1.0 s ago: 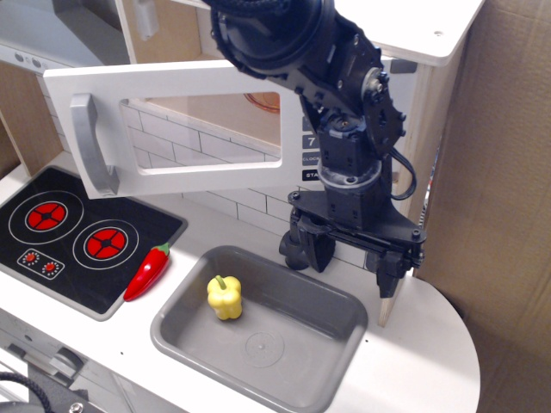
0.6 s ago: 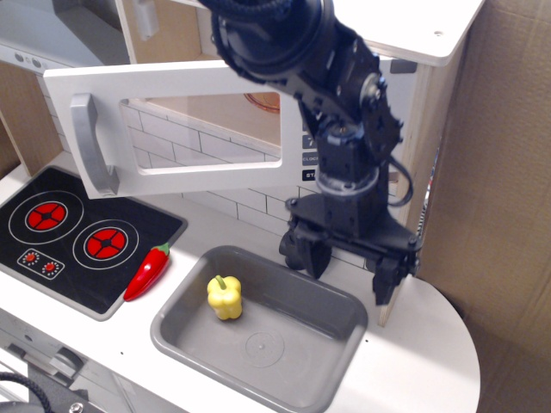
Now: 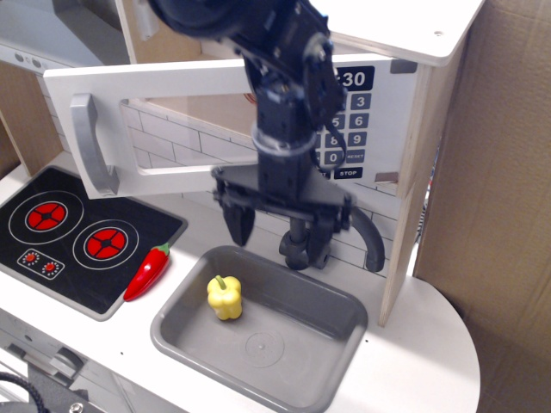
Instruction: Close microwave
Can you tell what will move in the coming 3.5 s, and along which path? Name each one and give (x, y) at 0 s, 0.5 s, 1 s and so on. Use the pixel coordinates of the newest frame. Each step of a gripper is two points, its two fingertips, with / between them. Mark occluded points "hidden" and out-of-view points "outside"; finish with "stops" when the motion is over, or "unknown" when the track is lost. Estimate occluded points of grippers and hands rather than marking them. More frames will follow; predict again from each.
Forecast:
white microwave door: (236, 125) (236, 124) (238, 120) (245, 106) (259, 88) (266, 81) stops
black robot gripper: (241, 246)/(313, 262) (205, 199)/(276, 216) (200, 169)/(269, 188) (206, 148)/(272, 168) (216, 127)/(280, 149) (218, 121)/(281, 141) (207, 117)/(267, 132) (239, 187)/(307, 206)

